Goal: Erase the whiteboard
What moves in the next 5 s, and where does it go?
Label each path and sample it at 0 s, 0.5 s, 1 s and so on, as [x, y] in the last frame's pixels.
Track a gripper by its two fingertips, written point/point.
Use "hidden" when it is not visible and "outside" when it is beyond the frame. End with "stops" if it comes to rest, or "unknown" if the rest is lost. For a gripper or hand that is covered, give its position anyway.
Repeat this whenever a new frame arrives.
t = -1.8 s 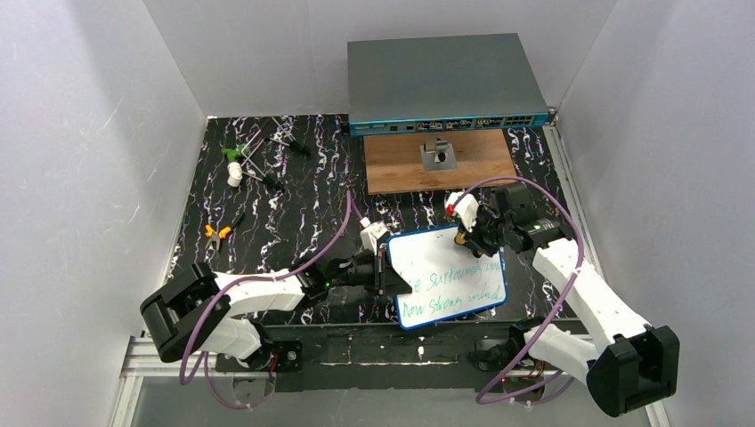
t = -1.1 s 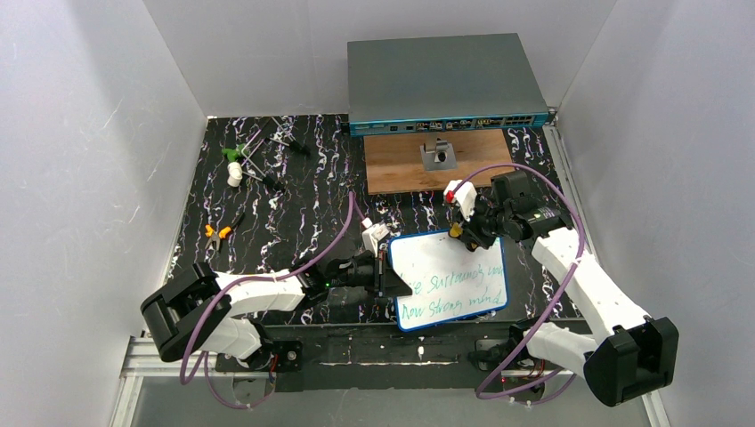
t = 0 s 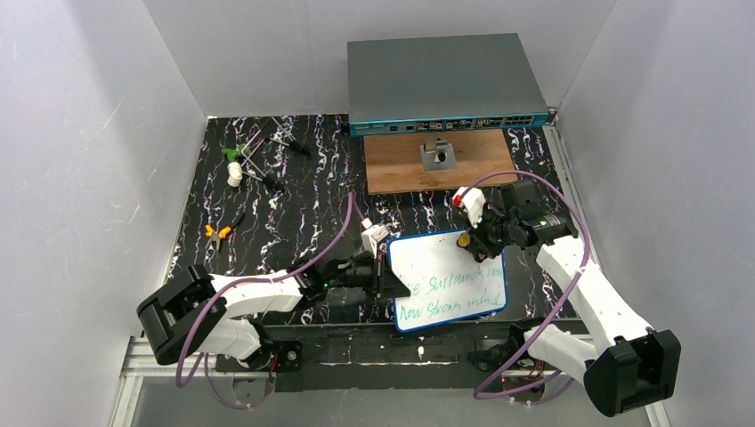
robot's right gripper: [472, 245]/[473, 245] [466, 250]/[466, 250] [475, 248]/[476, 248] [472, 245]/[472, 244] [467, 265]/[467, 264] [479, 241]/[480, 240] [465, 255]/[466, 254] [478, 246]/[478, 246] [476, 251]/[477, 250] [482, 261]/[482, 261] [478, 235]/[478, 235]

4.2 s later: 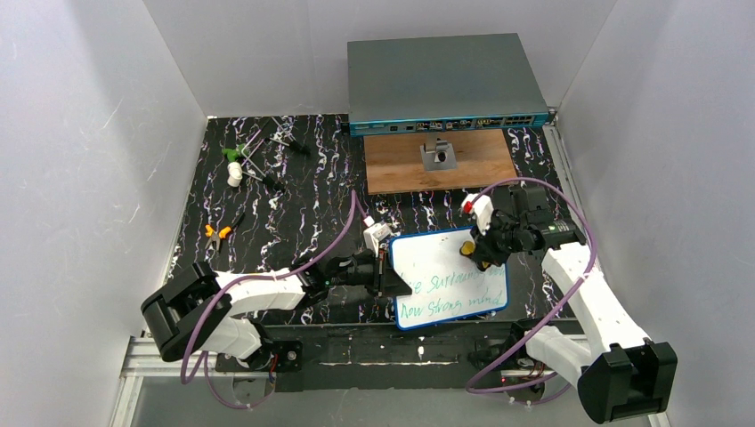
yellow and black eraser: [475, 256] [477, 246] [478, 238] [477, 258] [487, 248] [490, 247] [491, 240] [487, 245] stops
robot's right gripper: [475, 254]/[475, 254] [483, 258]/[484, 258] [476, 237]/[477, 236] [481, 251]/[481, 251] [488, 247]/[489, 247] [479, 254]/[479, 253] [492, 244]/[492, 244] [490, 243]/[491, 242] [479, 253]/[480, 253] [497, 235]/[497, 235] [485, 248]/[486, 247]

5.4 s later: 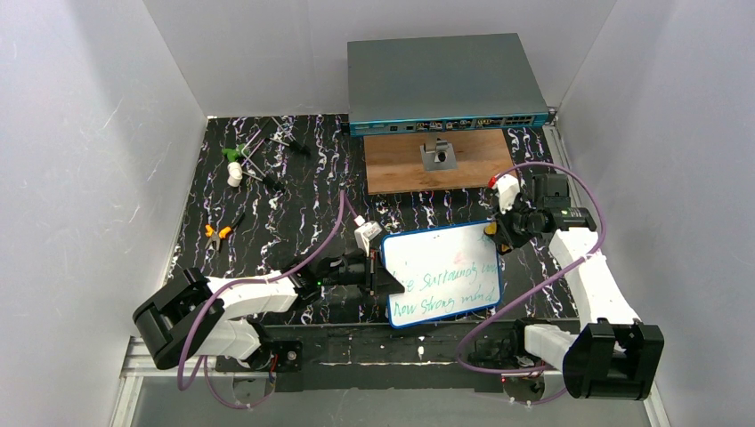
robot's right gripper: [498, 237]/[499, 237] [489, 256]/[489, 255] [492, 245]/[493, 245] [494, 239]/[494, 238] [484, 248]/[484, 247] [497, 243]/[497, 243] [495, 245]/[495, 245] [496, 247]/[497, 247] [500, 233]/[500, 232] [494, 253]/[494, 252] [496, 229]/[496, 229]

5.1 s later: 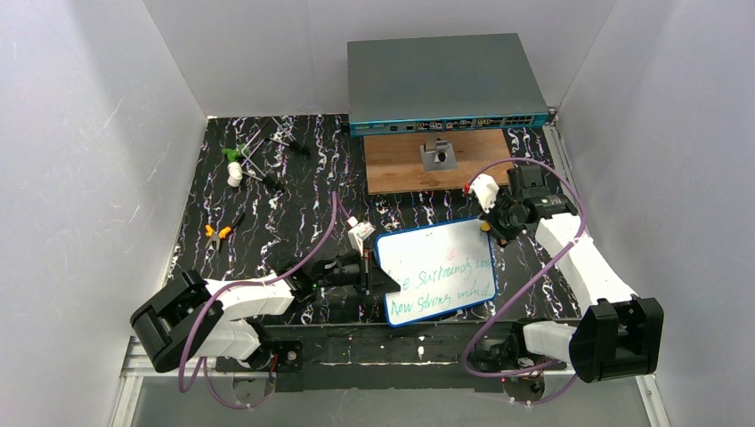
yellow and black eraser: [493, 234] [495, 245] [493, 244] [492, 243] [497, 242] [495, 239] [489, 246] [453, 239] [415, 261] hidden hidden
robot's right gripper: [497, 231]/[497, 231] [494, 249]/[495, 248] [494, 237]/[495, 236] [497, 240]/[497, 239] [499, 244]/[500, 243] [496, 225]/[496, 225] [499, 247]/[499, 247] [474, 234]/[474, 234] [416, 258]/[416, 258] [407, 267]/[407, 266] [427, 267]/[427, 267]

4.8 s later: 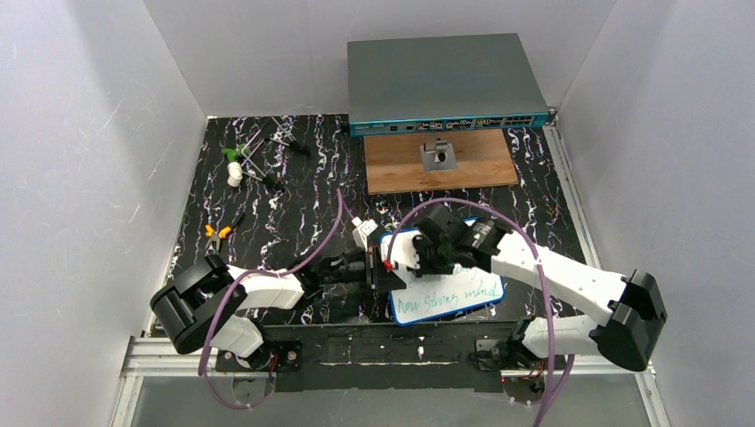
blue-framed whiteboard: [442, 271] [441, 271] [443, 269] [442, 272] [442, 270] [440, 269] [441, 269] [440, 268] [425, 255] [399, 254] [390, 255]
yellow and black eraser: hidden [445, 237] [432, 250] [447, 253] [449, 247] [463, 239] [466, 237] [468, 235] [476, 242] [484, 254] [477, 264]
robot's left gripper: [407, 286]/[407, 286] [405, 285]/[405, 286] [407, 283]/[407, 283] [404, 286]/[405, 286] [405, 284]/[406, 284] [404, 284]/[405, 284] [405, 284]/[405, 284] [404, 284]/[404, 284] [384, 274]/[385, 275] [357, 278]/[358, 279] [353, 278]/[354, 278]
robot's right gripper: [428, 263]/[427, 263] [447, 235]/[447, 234] [426, 248]/[426, 248] [460, 250]/[461, 249] [446, 244]/[446, 244] [465, 239]/[465, 239] [446, 241]/[446, 241] [458, 237]/[458, 236] [477, 242]/[477, 242] [483, 258]/[484, 258] [473, 272]/[482, 265]

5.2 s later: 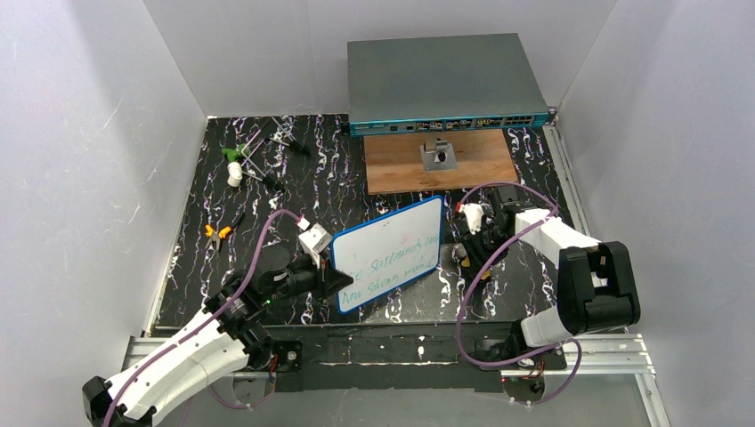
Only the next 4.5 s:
blue-framed whiteboard: [388, 255] [389, 255] [401, 251] [406, 256] [418, 248] [430, 242] [440, 247] [456, 238] [476, 227] [484, 223]
robot's left gripper: [353, 278]/[354, 278] [354, 278]/[355, 279] [367, 276]/[367, 276] [367, 278]/[368, 279] [379, 265]/[379, 266] [389, 254]/[390, 255] [393, 255]/[394, 256] [393, 252]/[394, 257] [371, 220]/[391, 241] [423, 267]/[451, 269]
robot's right gripper: [473, 272]/[482, 265] [470, 277]/[481, 268] [471, 271]/[483, 263] [481, 260]/[493, 246] [479, 244]/[488, 224] [466, 227]/[468, 197] [459, 232]/[458, 219] [459, 233]/[459, 233] [489, 212]/[489, 212] [512, 219]/[513, 219]

